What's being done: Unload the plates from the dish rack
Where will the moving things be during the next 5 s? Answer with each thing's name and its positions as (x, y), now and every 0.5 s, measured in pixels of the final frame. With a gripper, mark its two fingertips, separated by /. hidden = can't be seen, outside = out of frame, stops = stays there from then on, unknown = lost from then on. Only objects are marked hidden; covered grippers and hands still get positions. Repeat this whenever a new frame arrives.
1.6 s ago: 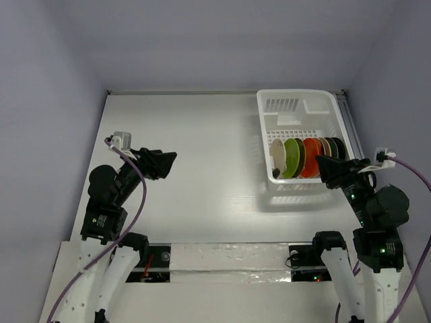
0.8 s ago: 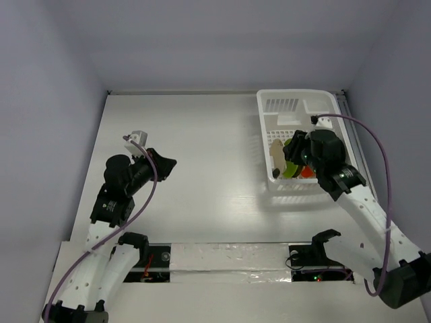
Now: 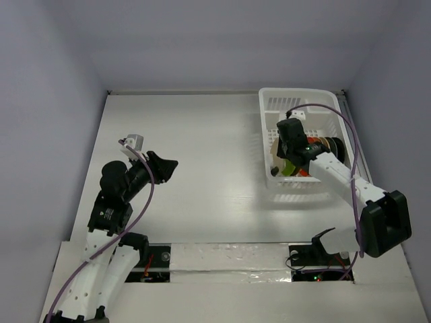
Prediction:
cream plate with dark patch: (277, 157) (248, 160) (219, 162) (193, 166) (195, 172) stops
lime green plate: (289, 157) (289, 156) (288, 156) (288, 155) (288, 155) (288, 155) (289, 155) (293, 152) (276, 141) (212, 144) (193, 163)
left gripper: (178, 161)/(175, 166) (177, 161)/(173, 166) (175, 160)/(172, 165) stops
right gripper: (279, 153)/(283, 155) (252, 154)/(255, 157) (225, 154)/(228, 159) (202, 155)/(205, 162) (223, 156)/(227, 166) (293, 144)/(300, 148) (291, 150)/(297, 152) (295, 148)/(299, 150) (286, 141)/(290, 145) (227, 136)/(230, 141) (204, 154)/(209, 158)

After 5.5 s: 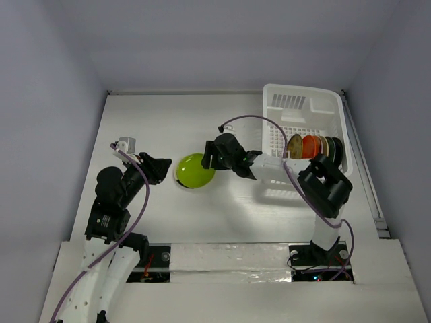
yellow patterned plate with brown rim: (294, 153) (294, 153) (294, 153) (295, 151) (289, 137) (241, 137) (191, 165) (192, 169) stops
right gripper: (203, 164)/(213, 168) (284, 135)/(292, 140) (293, 147)/(300, 149) (295, 147)/(298, 149) (292, 138)/(296, 141) (252, 135)/(255, 141) (200, 160)/(203, 164) (200, 164)/(206, 168) (224, 162)/(234, 164) (284, 146)/(293, 150) (304, 148)/(310, 150)

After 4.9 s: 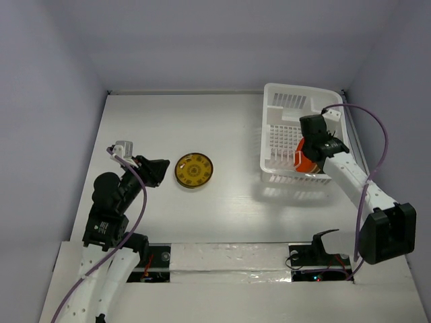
orange plate: (306, 153) (306, 152) (286, 141) (255, 134) (194, 165) (193, 168) stops
cream plate with dark patch: (312, 154) (312, 154) (312, 153) (310, 153) (310, 153) (310, 153) (310, 153) (310, 153) (310, 153) (311, 152) (286, 134)
right gripper: (304, 148)/(310, 150) (304, 148)/(308, 150) (292, 141)/(295, 144) (269, 136)/(272, 141) (206, 159)/(209, 163) (205, 164)/(210, 168) (248, 155)/(257, 158) (303, 146)/(310, 149) (305, 149)/(312, 151) (304, 148)/(309, 149) (288, 140)/(291, 143)

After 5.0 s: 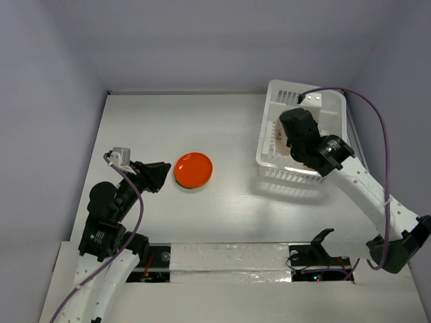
white plastic dish rack: (302, 132) (302, 132) (302, 132) (302, 132) (302, 132) (302, 132) (301, 132) (298, 138) (294, 141) stops
cream plate with dark patch: (284, 133) (195, 153) (186, 168) (190, 172) stops
beige plate with small motifs: hidden (315, 153) (315, 153) (315, 153) hidden (315, 153) (314, 154) (310, 155) (285, 138) (205, 162) (191, 169)
blue patterned plate: hidden (323, 154) (323, 154) (323, 154) hidden (323, 154) (322, 156) (319, 164) (313, 168) stops
black plate: hidden (330, 155) (330, 155) (330, 155) hidden (330, 155) (329, 158) (326, 166) (321, 170) stops
right gripper: (287, 139)/(290, 143) (208, 149)/(212, 154) (198, 165)/(204, 168) (235, 162)/(245, 165) (304, 146)/(312, 149) (314, 146)/(321, 149) (313, 147)/(317, 148) (308, 149)/(312, 150) (291, 138)/(294, 141) (217, 154)/(220, 157) (206, 157)/(216, 159)

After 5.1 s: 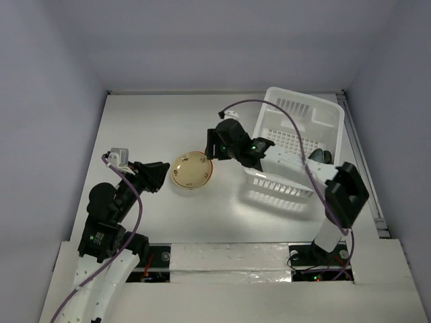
white plastic dish rack: (294, 141) (294, 141) (294, 141) (294, 140) (293, 137) (281, 139) (278, 141) (278, 141) (278, 141) (279, 141) (282, 138)
blue patterned plate: (313, 168) (313, 168) (313, 168) (313, 166) (314, 159) (310, 148) (287, 147) (219, 142) (195, 165) (190, 169) (190, 169)
black plate: (321, 170) (321, 170) (321, 170) (321, 168) (319, 165) (306, 170) (302, 172) (302, 172) (302, 172) (303, 173) (308, 162)
right gripper: (207, 157)/(219, 158) (306, 151)/(315, 156) (312, 157)/(321, 161) (313, 155)/(319, 157) (310, 149)/(314, 151) (309, 143)/(313, 145) (289, 142)/(293, 145) (233, 138)/(236, 141) (210, 153)/(217, 155) (240, 137)/(251, 140) (235, 147)/(244, 148)

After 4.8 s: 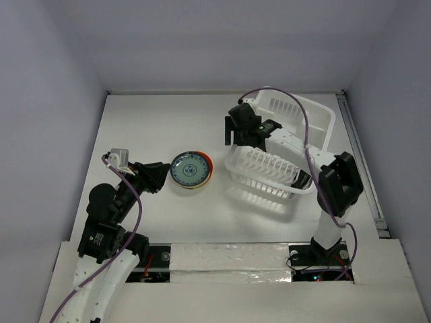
white plastic dish rack: (279, 141) (286, 134) (286, 134) (286, 134) (286, 134) (286, 133) (290, 122) stops
black plate: (303, 173) (317, 147) (317, 147) (317, 147) (317, 147) (317, 146) (318, 141) (307, 132) (245, 119) (186, 156) (190, 167)
left gripper: (170, 164)/(168, 168) (170, 164)/(168, 168) (170, 164)/(168, 168) (174, 169)/(171, 174) (174, 170)/(171, 175) (174, 171)/(171, 176) (174, 171)/(171, 176) (174, 171)/(171, 176) (158, 164)/(173, 169) (146, 161)/(166, 161) (145, 160)/(166, 160)
right gripper: (228, 144)/(238, 145) (246, 152)/(252, 153) (252, 143)/(263, 143) (319, 143)/(326, 145) (318, 140)/(325, 141) (317, 134)/(322, 135) (310, 134)/(314, 135) (299, 132)/(303, 134) (258, 125)/(261, 129) (204, 151)/(209, 155) (206, 160)/(217, 166)

